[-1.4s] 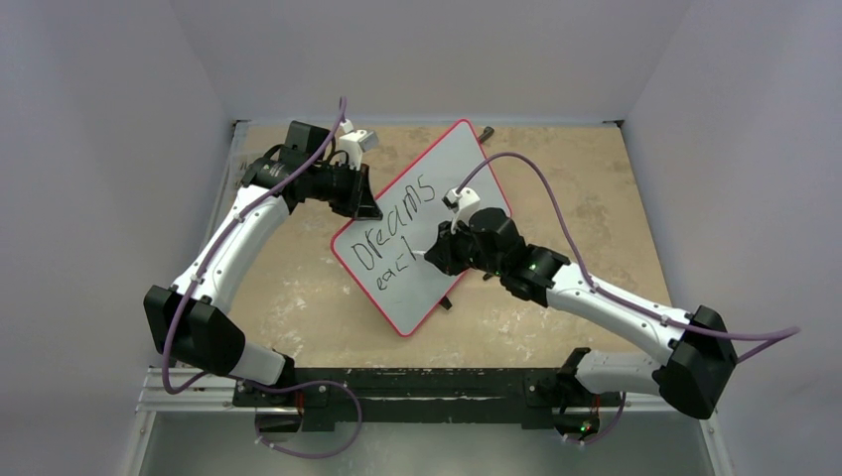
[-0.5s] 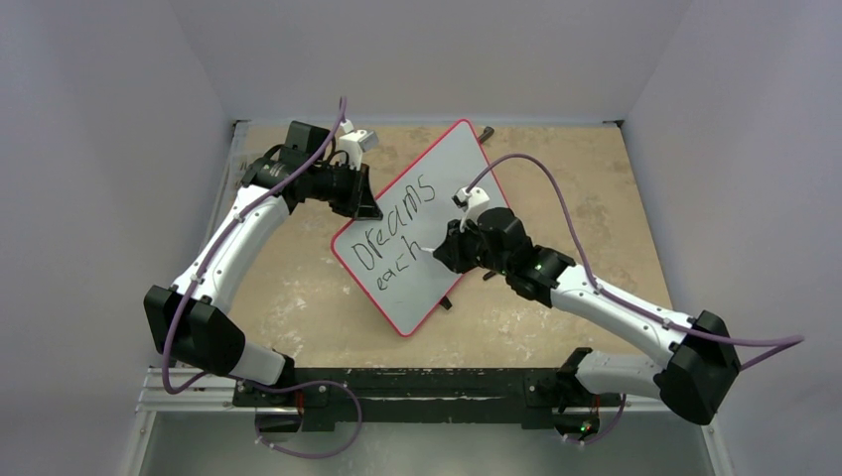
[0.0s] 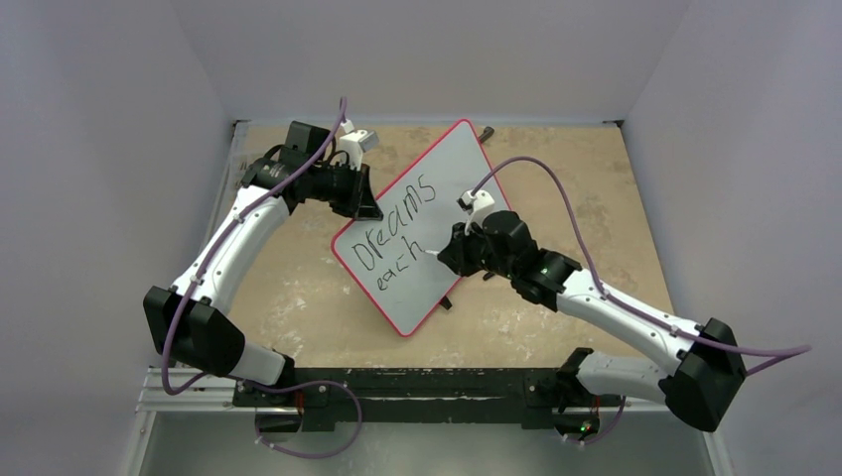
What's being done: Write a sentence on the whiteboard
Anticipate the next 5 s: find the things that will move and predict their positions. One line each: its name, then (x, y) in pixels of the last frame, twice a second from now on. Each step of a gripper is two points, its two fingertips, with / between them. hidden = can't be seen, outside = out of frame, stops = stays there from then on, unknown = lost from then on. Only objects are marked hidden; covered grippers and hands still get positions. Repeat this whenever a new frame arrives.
white marker: (438, 254) (446, 241) (454, 228) (457, 223) (454, 228) (452, 230) (449, 231) (445, 233) (445, 240) (452, 242) (448, 219)
robot's right gripper: (441, 254)/(444, 253) (453, 242)/(456, 241) (468, 229)/(470, 228) (460, 226)/(462, 225) (456, 229)/(458, 227) (455, 230)/(457, 229) (453, 233)/(455, 232) (447, 234)/(450, 233) (447, 241)/(449, 240) (455, 244)/(457, 242) (450, 220)/(453, 219)

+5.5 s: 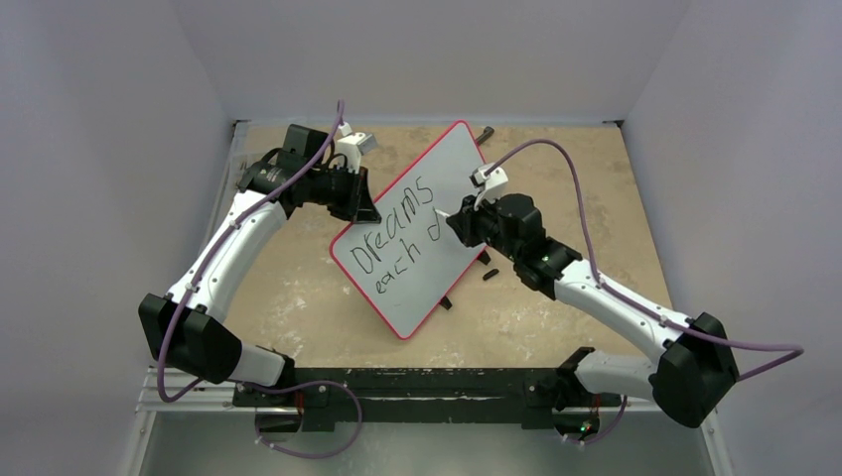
white marker: (446, 216) (454, 238) (457, 232) (460, 225) (459, 220) (456, 219) (455, 225) (455, 229) (455, 222) (458, 222) (462, 229)
robot's right gripper: (449, 218)/(452, 217) (457, 239)/(459, 238) (463, 240)/(465, 239) (464, 227)/(466, 226) (462, 220)/(465, 219) (457, 221)/(459, 220) (455, 226)/(458, 225) (460, 233)/(463, 232) (457, 217)/(460, 216) (460, 226)/(463, 226) (464, 234)/(467, 233)

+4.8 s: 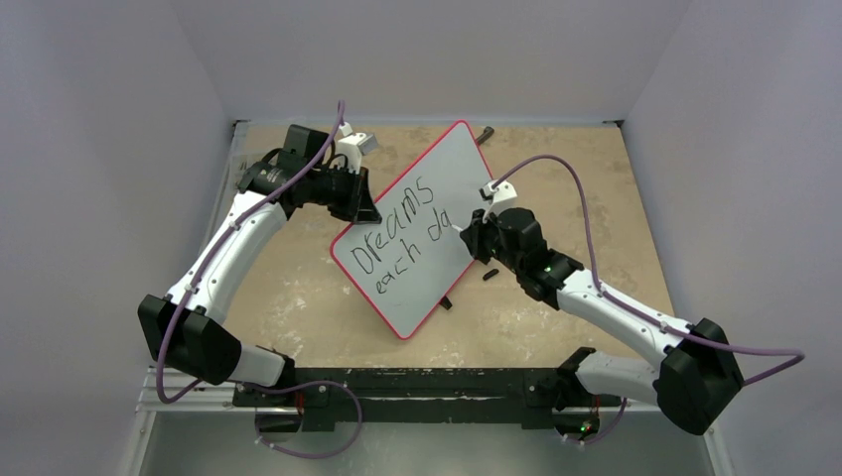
white marker: (462, 231) (463, 226) (461, 214) (462, 212) (463, 212) (464, 212) (462, 204) (467, 214) (469, 231) (469, 241) (467, 244)
robot's right gripper: (463, 232)/(465, 232) (465, 230)/(467, 229) (462, 213)/(465, 212) (462, 213)/(465, 213) (467, 230)/(470, 229) (465, 212)/(467, 211) (463, 205)/(465, 204) (465, 216)/(468, 216) (470, 232)/(473, 231) (469, 245)/(471, 245) (465, 248)/(468, 247)

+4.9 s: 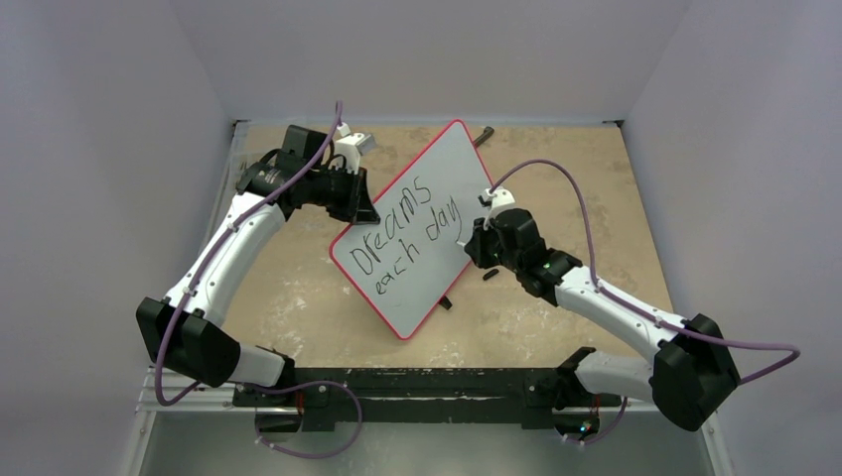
white marker: (467, 246) (467, 227) (467, 210) (474, 225) (478, 233) stops
robot's left gripper: (376, 218)/(377, 218) (376, 218)/(378, 218) (377, 218)/(378, 219) (379, 215)/(380, 216) (381, 213)/(383, 213) (382, 212)/(383, 213) (375, 210)/(380, 212) (367, 213)/(375, 216) (358, 217)/(369, 223) (351, 219)/(367, 227) (349, 218)/(369, 228)
robot's right gripper: (466, 247)/(469, 247) (453, 230)/(455, 229) (470, 211)/(473, 210) (477, 226)/(479, 225) (481, 234)/(483, 233) (480, 236)/(483, 235) stops

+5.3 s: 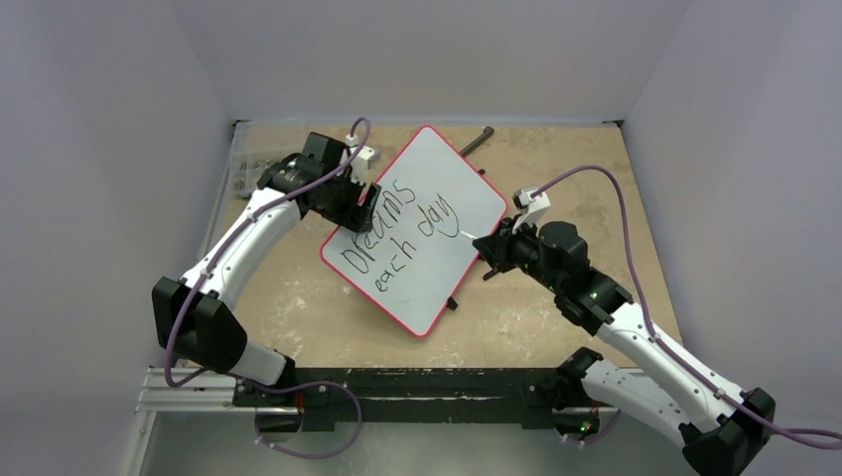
white marker: (474, 238) (474, 230) (495, 187) (522, 140) (544, 111) (545, 111) (534, 120) (520, 131) (515, 135) stops
robot's left gripper: (345, 215)/(370, 228) (330, 201)/(364, 218) (370, 212)/(399, 238) (450, 252)/(471, 276) (486, 263)/(501, 280) (493, 271)/(503, 283) (492, 271)/(501, 282) (487, 268)/(495, 279) (491, 273)/(495, 279) (495, 287)/(496, 289) (502, 242)/(504, 243)
robot's right gripper: (476, 240)/(479, 239) (476, 231)/(478, 231) (497, 190)/(500, 190) (528, 137)/(532, 137) (547, 111)/(551, 112) (554, 108)/(557, 108) (538, 122)/(541, 121) (523, 132)/(526, 132) (518, 136)/(521, 136) (517, 138)/(520, 137) (533, 135)/(536, 135)

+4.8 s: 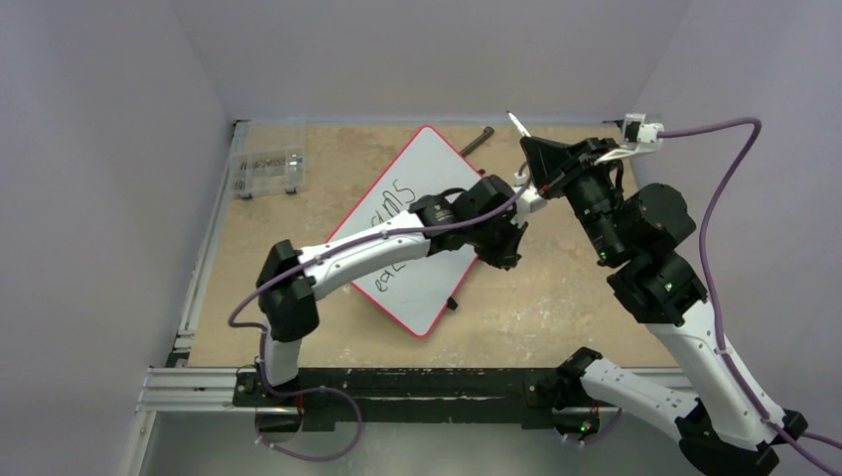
white marker: (525, 134) (497, 143) (470, 151) (442, 165) (413, 183) (385, 202) (373, 208) (368, 207) stops
black marker cap: hidden hidden (382, 172) (372, 175) (357, 183) (343, 191) (337, 195) stops
robot's left gripper: (512, 261)/(514, 262) (460, 218)/(462, 219) (384, 167)/(386, 167) (364, 171)/(364, 170) (337, 183)/(337, 182) (335, 190)/(335, 188) stops
robot's right gripper: (528, 136)/(531, 135) (526, 136)/(529, 136) (476, 153)/(478, 152) (438, 171)/(440, 170) (399, 200)/(401, 198) (382, 209)/(384, 206) (376, 209)/(377, 207) (371, 210)/(373, 208) stops

